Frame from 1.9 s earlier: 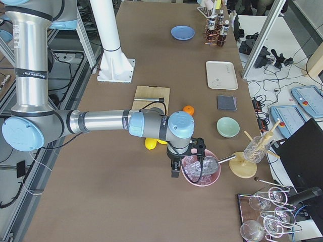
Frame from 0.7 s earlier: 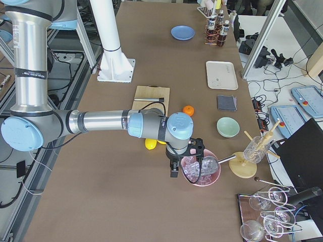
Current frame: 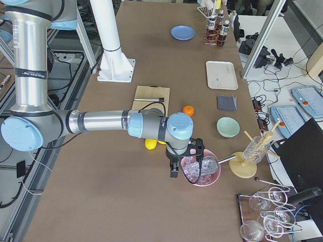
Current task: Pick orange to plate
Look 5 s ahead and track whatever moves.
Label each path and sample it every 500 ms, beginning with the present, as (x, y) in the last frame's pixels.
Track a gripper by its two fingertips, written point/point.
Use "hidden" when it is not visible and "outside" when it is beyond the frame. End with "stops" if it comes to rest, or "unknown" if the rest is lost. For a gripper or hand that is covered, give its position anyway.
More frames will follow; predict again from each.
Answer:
robot's left gripper: outside outside outside outside outside outside/(188, 0) (190, 8)/(188, 12) (187, 17)/(186, 21) (185, 23)/(183, 27) (184, 25)/(183, 28) (184, 27)/(183, 28)
robot's right gripper: (173, 155)/(173, 173) (173, 155)/(173, 173) (174, 154)/(173, 173) (174, 154)/(174, 173) (175, 153)/(175, 172) (177, 149)/(178, 168) (187, 138)/(187, 156) (193, 131)/(192, 147) (195, 126)/(195, 141) (197, 123)/(197, 138) (198, 121)/(198, 136)

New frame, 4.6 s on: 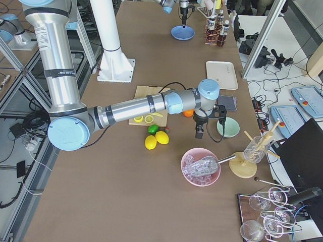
blue plate: (183, 33) (186, 33) (189, 32) (191, 33) (194, 38) (191, 48) (183, 61) (177, 69) (179, 71) stops
robot's left gripper: (184, 25)/(183, 28) (183, 28)/(183, 28) (187, 28)/(187, 28) (191, 27)/(191, 27) (191, 33)/(191, 33) (187, 44)/(187, 44) (178, 56)/(178, 56) (172, 63)/(172, 63) (176, 62)/(176, 63) (176, 60)/(177, 63) (177, 58)/(178, 62)
robot's right gripper: (197, 122)/(197, 137) (198, 121)/(198, 135) (200, 117)/(200, 132) (203, 109)/(203, 123) (203, 97)/(203, 109) (203, 99)/(202, 110) (200, 101)/(199, 112) (199, 101)/(198, 112) (198, 102)/(197, 113) (195, 103)/(194, 114) (190, 106)/(189, 116)

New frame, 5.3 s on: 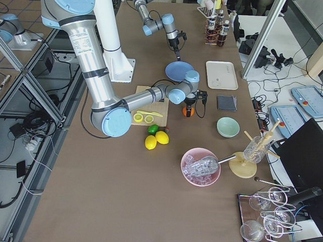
orange: (188, 111) (189, 97) (189, 84) (184, 79) (179, 73) (177, 70) (180, 70) stops
robot's left gripper: (177, 57)/(178, 62) (179, 55)/(180, 59) (190, 41)/(188, 47) (192, 29)/(189, 35) (191, 25)/(189, 32) (191, 25)/(189, 32) (191, 25)/(189, 32) (191, 25)/(189, 32) (188, 20)/(187, 27) (187, 0)/(185, 7) outside
robot's right gripper: (189, 107)/(188, 117) (189, 99)/(189, 108) (189, 78)/(189, 86) (180, 66)/(179, 73) (177, 67)/(177, 74) (177, 67)/(177, 74) (180, 69)/(180, 75) (181, 62)/(181, 70) (184, 56)/(183, 64) (185, 80)/(186, 90) (186, 119)/(189, 134)

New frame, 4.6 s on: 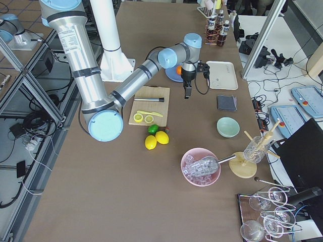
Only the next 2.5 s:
robot's left gripper: outside/(185, 2) outside outside stops
robot's right gripper: (185, 87)/(186, 98) (187, 131)/(189, 147) (179, 159)/(178, 179) (177, 163)/(176, 183) (178, 162)/(177, 182) (180, 161)/(180, 181)

